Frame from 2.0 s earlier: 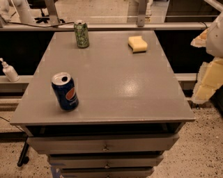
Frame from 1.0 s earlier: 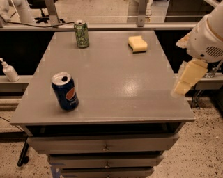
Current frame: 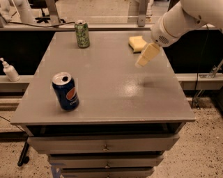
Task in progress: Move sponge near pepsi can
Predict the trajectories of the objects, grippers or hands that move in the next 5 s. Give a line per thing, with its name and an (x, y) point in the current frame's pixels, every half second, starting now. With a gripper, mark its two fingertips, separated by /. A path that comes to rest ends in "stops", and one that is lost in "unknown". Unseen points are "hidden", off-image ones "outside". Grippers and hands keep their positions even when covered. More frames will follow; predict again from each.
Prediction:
yellow sponge: (138, 44) (138, 44) (138, 44) (138, 44) (138, 44) (138, 44) (138, 44) (136, 44) (132, 44) stops
robot gripper: (138, 66)/(151, 29) (135, 62)/(144, 35) (134, 62)/(144, 36) (133, 60)/(143, 37) (133, 56)/(143, 36) (131, 55)/(142, 37) (130, 56)/(142, 39) (130, 56)/(142, 41) (130, 55)/(141, 43) stops

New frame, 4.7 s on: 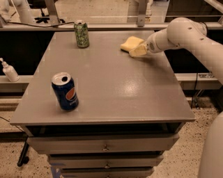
robot gripper: (130, 55)/(141, 43) (131, 54)/(141, 43) (131, 54)/(141, 44) (131, 52)/(141, 43) (130, 49)/(141, 39) (130, 46)/(141, 36) (126, 48)/(139, 36) (123, 51)/(137, 38) (123, 52)/(136, 41) (127, 51)/(135, 43) (130, 49)/(137, 42)

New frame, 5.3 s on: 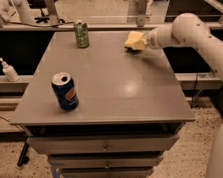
yellow sponge: (135, 40) (134, 42) (136, 45) (134, 50) (133, 54) (131, 60) (125, 69) (118, 76) (112, 77) (110, 80) (106, 84)
robot gripper: (132, 47)/(139, 40) (134, 49)/(139, 41) (138, 52)/(141, 43) (138, 57)/(141, 47) (137, 62)/(140, 51) (134, 68)/(138, 57) (129, 76)/(132, 65) (122, 83)/(125, 71) (117, 84)/(119, 71) (115, 88)/(117, 74) (112, 92)/(114, 78)

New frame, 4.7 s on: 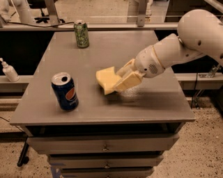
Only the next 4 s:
yellow sponge: (109, 81) (105, 86) (101, 91) (97, 94) (95, 93) (97, 94) stops
robot gripper: (115, 89)/(116, 75) (111, 94)/(112, 80) (106, 99)/(108, 85) (103, 102)/(104, 88) (101, 102)/(103, 87) (102, 107)/(105, 82) (106, 109)/(109, 77) (111, 103)/(115, 67) (118, 83)/(122, 47)

